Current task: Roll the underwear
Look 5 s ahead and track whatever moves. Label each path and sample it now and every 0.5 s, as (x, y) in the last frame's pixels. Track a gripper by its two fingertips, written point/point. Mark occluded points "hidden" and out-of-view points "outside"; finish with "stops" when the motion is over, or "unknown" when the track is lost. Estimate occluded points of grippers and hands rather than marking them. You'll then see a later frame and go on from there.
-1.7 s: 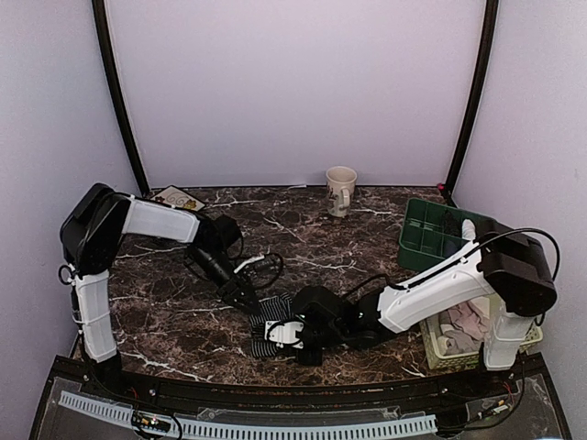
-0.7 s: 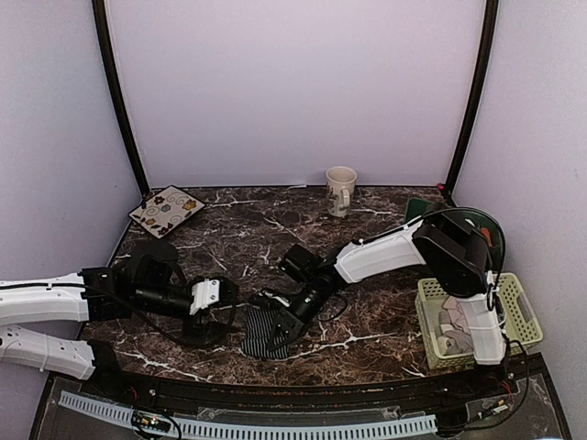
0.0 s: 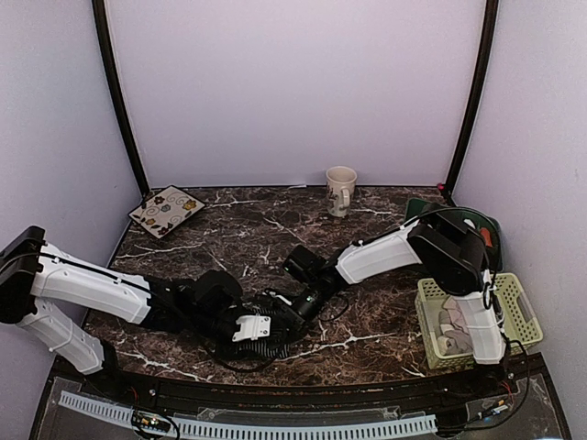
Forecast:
dark striped underwear: (268, 330) (269, 329) (270, 327) (273, 328) (271, 328) (274, 331) (281, 342) (277, 347) stops
robot's left gripper: (264, 334)/(262, 358) (267, 344)/(266, 351) (267, 338)/(266, 342) (268, 339)/(267, 340) (267, 339)/(267, 340) (268, 336)/(266, 339) (234, 275)/(239, 288) (237, 301)/(240, 327) (265, 345)/(262, 371) (273, 335)/(272, 362) (276, 340)/(273, 367)
robot's right gripper: (272, 348)/(274, 348) (277, 345)/(283, 346) (304, 336)/(311, 317) (284, 359)/(286, 332) (270, 351)/(270, 332) (274, 346)/(274, 342) (283, 357)/(284, 353) (278, 354)/(279, 354) (279, 347)/(280, 349) stops

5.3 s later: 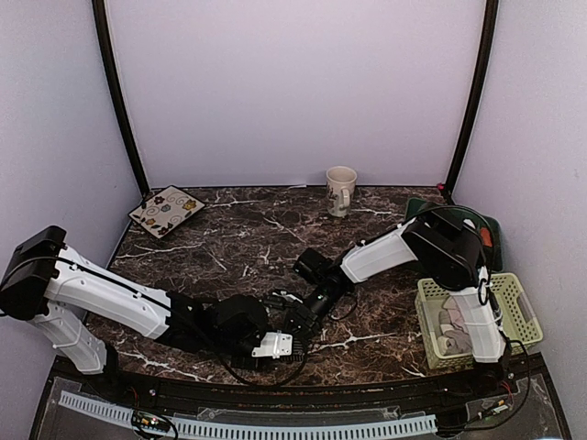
dark striped underwear: (278, 347) (278, 347) (278, 347) (278, 347) (278, 347) (279, 345) (280, 342) (281, 340) stops
robot's left gripper: (276, 343)/(275, 360) (273, 339)/(272, 365) (273, 338)/(271, 365) (276, 335)/(274, 363) (271, 341)/(270, 362) (271, 347)/(271, 357) (273, 347)/(271, 356) (274, 345)/(274, 350) (274, 344)/(274, 345) stops
robot's right gripper: (281, 347)/(283, 348) (282, 347)/(283, 348) (282, 347)/(283, 348) (282, 347)/(283, 348) (282, 347)/(283, 348) (281, 346)/(284, 346) (288, 312)/(298, 309) (324, 325)/(332, 309) (297, 350)/(301, 325) (284, 354)/(285, 327) (281, 350)/(281, 331)

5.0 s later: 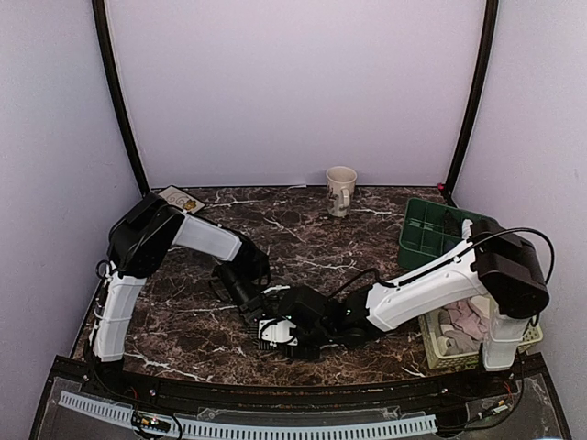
dark striped underwear: (282, 336) (287, 341) (317, 319) (386, 253) (448, 203) (452, 216) (443, 223) (436, 223) stops
robot's left gripper: (274, 342)/(275, 341) (264, 325)/(268, 327) (224, 238)/(243, 256) (196, 180)/(225, 195) (192, 189)/(224, 201) (189, 192)/(221, 206) (184, 192)/(215, 208) (184, 194)/(215, 210) (184, 195)/(215, 211) (187, 195)/(218, 210) (199, 200)/(230, 212)
robot's right gripper: (281, 350)/(281, 331) (281, 348)/(282, 335) (298, 335)/(303, 324) (357, 234)/(366, 233) (453, 196)/(462, 198) (449, 205)/(457, 205) (438, 218)/(445, 217) (430, 224)/(437, 224) (426, 224)/(434, 227) (425, 213)/(442, 219) (421, 185)/(446, 197)

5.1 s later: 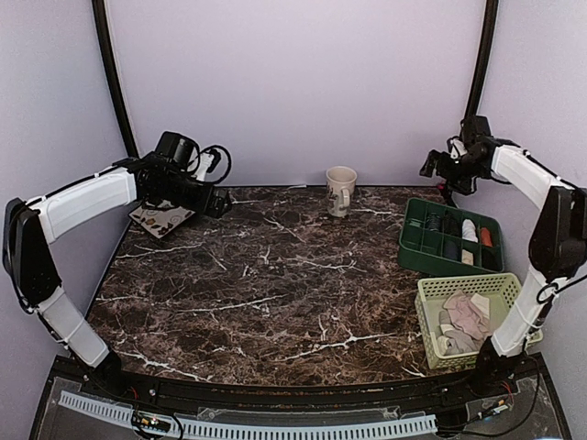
pink underwear with white waistband: (467, 317) (467, 317) (467, 317) (467, 317) (467, 317) (467, 317) (470, 314) (454, 269) (343, 213) (288, 245) (268, 302)
robot's left gripper: (200, 198)/(230, 207) (186, 214)/(215, 211) (174, 253)/(204, 247) (170, 255)/(200, 249) (169, 239)/(200, 234) (170, 237)/(201, 234) (172, 237)/(203, 234) (177, 227)/(207, 225) (178, 224)/(209, 221) (169, 219)/(199, 216) (184, 239)/(209, 236)
robot's right gripper: (420, 172)/(447, 186) (407, 187)/(433, 198) (408, 231)/(433, 242) (443, 262)/(464, 276) (450, 297)/(468, 309) (448, 300)/(461, 308) (460, 292)/(461, 293) (456, 233)/(457, 233) (348, 167)/(348, 168) (353, 209)/(377, 221) (285, 285)/(297, 278)

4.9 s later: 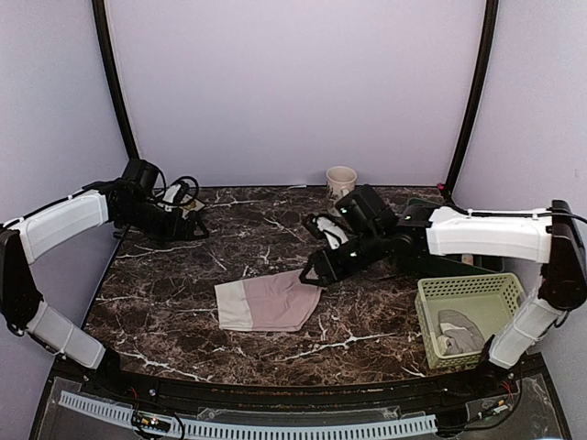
pink underwear with white waistband: (268, 302) (268, 302) (268, 302) (268, 302) (268, 301) (269, 299) (269, 298) (270, 298) (277, 281) (283, 268) (283, 270)
robot's left gripper: (182, 237)/(208, 235) (182, 249)/(207, 244) (181, 252)/(206, 247) (180, 252)/(205, 248) (179, 256)/(204, 252) (180, 274)/(204, 269) (178, 281)/(202, 276) (179, 287)/(201, 281) (187, 296)/(205, 289) (205, 296)/(219, 290) (218, 280)/(226, 273)
robot's right gripper: (300, 280)/(315, 274) (231, 325)/(237, 317) (221, 324)/(228, 315) (226, 326)/(228, 322) (236, 285)/(236, 285) (253, 259)/(264, 259) (256, 257)/(268, 256) (256, 267)/(259, 266) (277, 240)/(277, 240) (284, 224)/(285, 224) (286, 226)/(286, 226)

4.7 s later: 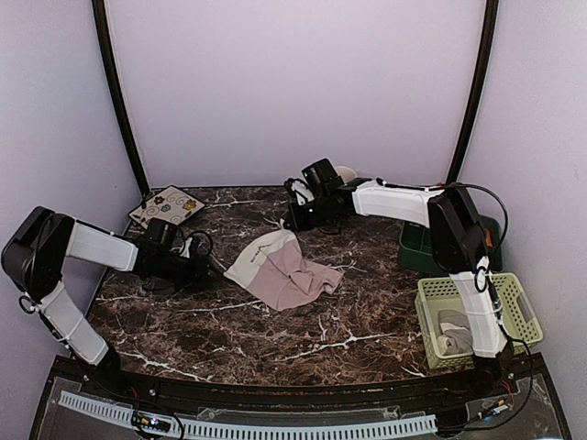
pink underwear with white waistband: (283, 270) (283, 270) (283, 270) (272, 240) (256, 205) (245, 277) (246, 308) (246, 309) (261, 304) (289, 295) (291, 296)
robot's left gripper: (212, 284)/(223, 277) (223, 275)/(230, 269) (231, 272)/(232, 271) (216, 194)/(216, 194) (193, 181)/(193, 181) (190, 198)/(192, 198) (175, 214)/(205, 215) (173, 263)/(202, 259) (173, 269)/(202, 264) (204, 273)/(229, 276) (274, 316)/(287, 325)
robot's right gripper: (285, 226)/(285, 226) (286, 226)/(286, 226) (286, 222)/(287, 222) (305, 146)/(305, 146) (294, 154)/(294, 154) (304, 189)/(307, 189) (303, 217)/(324, 218) (253, 270)/(268, 269) (274, 275)/(286, 275) (319, 285)/(333, 285) (328, 274)/(340, 274)

